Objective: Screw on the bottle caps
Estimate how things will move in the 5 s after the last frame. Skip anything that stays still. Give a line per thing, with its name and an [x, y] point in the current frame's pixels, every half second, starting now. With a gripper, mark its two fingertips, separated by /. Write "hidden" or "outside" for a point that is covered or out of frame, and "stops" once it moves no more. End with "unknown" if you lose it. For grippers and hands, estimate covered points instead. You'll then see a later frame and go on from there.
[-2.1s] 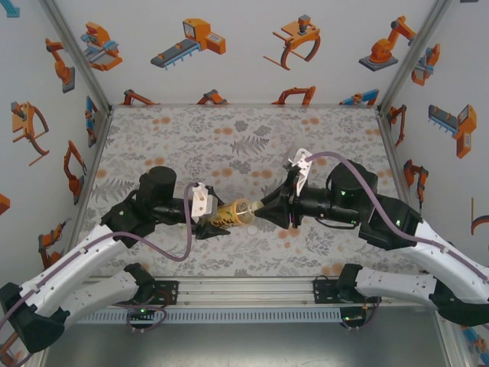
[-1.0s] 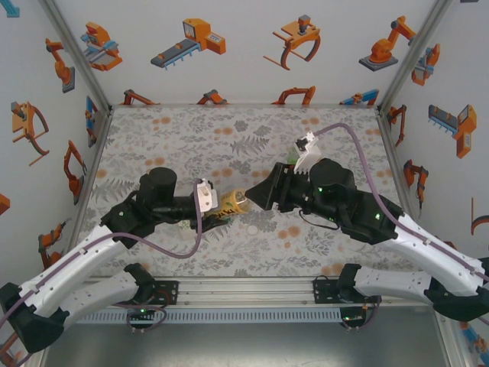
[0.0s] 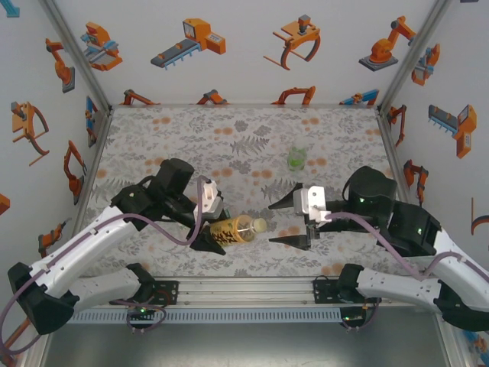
pale yellow bottle cap: [260, 225] [261, 226] [261, 227] [261, 228] [263, 227] [265, 225] [277, 227] [276, 226] [270, 225] [267, 224] [265, 223]
robot's right gripper: [267, 234]/[266, 207] [258, 235]/[256, 212] [256, 235]/[254, 214] [256, 232]/[255, 219] [259, 232]/[257, 219] [260, 230]/[258, 216] [267, 232]/[265, 218] [268, 233]/[265, 219] [262, 231]/[260, 218] [260, 229]/[258, 216] [259, 228]/[257, 215]

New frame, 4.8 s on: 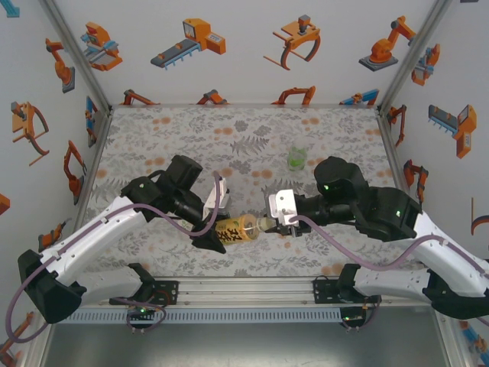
yellow-label tea bottle: [236, 229] [236, 229] [232, 228] [222, 222] [220, 214] [224, 210] [228, 215] [230, 223] [229, 226] [226, 217] [223, 203]
pale yellow bottle cap: [265, 223] [265, 223] [260, 222] [249, 217] [247, 208] [249, 204] [254, 210] [258, 218] [258, 222] [253, 213] [248, 198]
robot's left gripper: [238, 229]/[232, 245] [238, 229]/[232, 244] [233, 226]/[229, 243] [223, 219]/[223, 237] [221, 211]/[222, 229] [227, 206]/[228, 224] [228, 209]/[228, 227] [234, 223]/[230, 241] [233, 225]/[229, 243] [226, 215]/[225, 234] [218, 194]/[222, 212]
robot's right gripper: [259, 229]/[257, 216] [258, 226]/[257, 214] [252, 216]/[256, 207] [249, 200]/[256, 201] [251, 190]/[257, 193] [249, 189]/[259, 193] [263, 186]/[276, 180] [258, 226]/[258, 202] [254, 226]/[253, 214] [249, 209]/[252, 200] [255, 181]/[260, 184]

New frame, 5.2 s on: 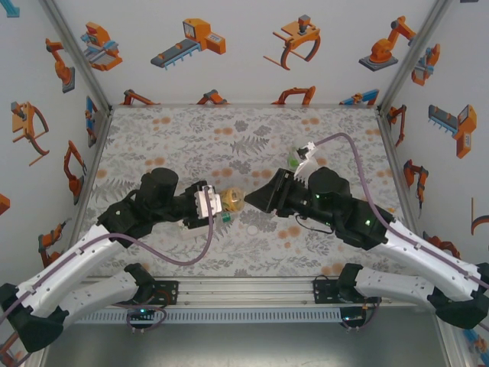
yellow-label tea bottle: [224, 202] [231, 217] [231, 223] [228, 216] [221, 209] [223, 206] [231, 219] stops
pale yellow bottle cap: [248, 197] [258, 214] [260, 222] [253, 214] [242, 206] [245, 203] [258, 217] [254, 216] stops
robot's left gripper: [220, 195]/[223, 213] [231, 213]/[230, 231] [233, 220]/[230, 238] [230, 217]/[228, 235] [216, 205]/[219, 223] [223, 202]/[225, 220] [233, 217]/[231, 235] [235, 224]/[230, 241] [230, 220]/[228, 237] [221, 207]/[223, 224] [229, 210]/[229, 228]
robot's right gripper: [254, 182]/[263, 184] [258, 216]/[263, 195] [253, 229]/[252, 214] [251, 219]/[253, 207] [248, 190]/[252, 192] [248, 186]/[258, 186] [253, 223]/[255, 202] [255, 229]/[254, 217] [250, 217]/[252, 207] [251, 190]/[256, 193] [251, 197]/[262, 189]

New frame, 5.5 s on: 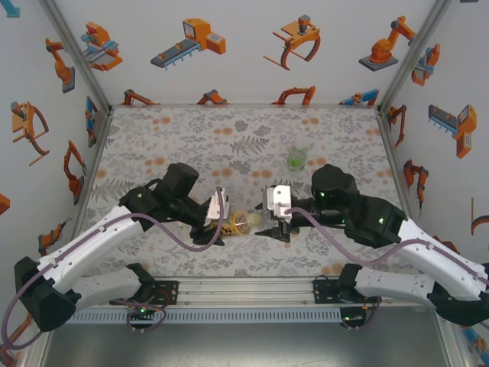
yellow-label tea bottle: [229, 223] [227, 217] [225, 211] [224, 207] [224, 207] [223, 208] [228, 209] [256, 188] [274, 163] [278, 161] [279, 161]
pale yellow bottle cap: [254, 219] [250, 213] [246, 207] [244, 202] [243, 201] [243, 201] hidden hidden hidden hidden hidden
robot's left gripper: [235, 223]/[231, 240] [234, 227]/[230, 243] [228, 213]/[227, 230] [223, 205]/[225, 222] [225, 203]/[227, 220] [221, 205]/[223, 221] [222, 197]/[226, 224] [223, 192]/[228, 222] [223, 195]/[228, 221] [214, 203]/[221, 226] [211, 209]/[218, 230]
robot's right gripper: [251, 229]/[250, 207] [249, 228]/[249, 215] [247, 198]/[253, 193] [250, 186]/[256, 189] [238, 184]/[251, 190] [227, 188]/[241, 193] [230, 185]/[243, 189] [259, 161]/[276, 162] [267, 139]/[282, 137] [269, 139]/[284, 135] [267, 139]/[287, 135]

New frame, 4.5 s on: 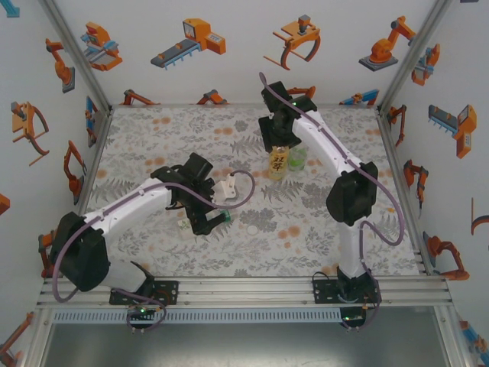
clear bottle with dark green label: [212, 219] [212, 219] [212, 219] [213, 218] [211, 209] [206, 195] [202, 180] stops
robot's left gripper: [214, 204]/[221, 226] [211, 209]/[218, 230] [205, 214]/[212, 233] [205, 219]/[209, 231] [214, 204]/[219, 217] [210, 181]/[216, 195] [203, 177]/[211, 193] stops
robot's right gripper: [269, 139]/[284, 135] [267, 139]/[287, 135] [274, 121]/[296, 117] [285, 119]/[309, 116] [294, 154]/[315, 152] [265, 194]/[283, 189] [241, 214]/[258, 209] [237, 219]/[253, 215] [237, 220]/[253, 216] [238, 222]/[253, 218] [241, 221]/[245, 220]

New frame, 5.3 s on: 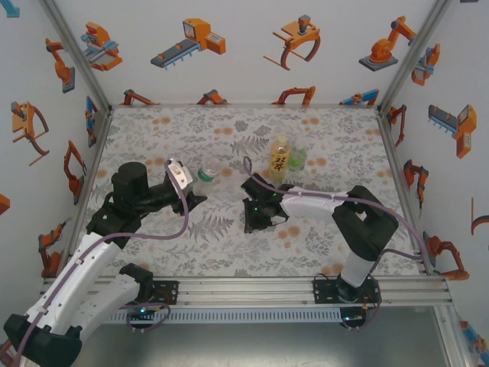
clear bottle with dark green label: [201, 180] [202, 180] [202, 180] [202, 180] [202, 180] [204, 181] [208, 183] [219, 200] [222, 207] stops
white bottle cap: [251, 232] [250, 239] [250, 239] [250, 239] [250, 239] [250, 240] hidden [270, 206] [260, 201] [252, 202] [251, 203]
robot's left gripper: [202, 175]/[209, 191] [203, 176]/[210, 191] [203, 176]/[211, 192] [203, 176]/[211, 191] [203, 176]/[211, 192] [204, 176]/[211, 192] [208, 182]/[214, 197] [218, 197]/[221, 213] [222, 206]/[224, 223] stops
robot's right gripper: [245, 219]/[249, 219] [250, 214]/[258, 217] [248, 218]/[261, 219] [239, 229]/[252, 226] [241, 230]/[253, 226] [241, 228]/[251, 225] [261, 198]/[271, 196] [264, 194]/[271, 186] [251, 198]/[254, 185] [241, 204]/[242, 191] [239, 205]/[240, 191]

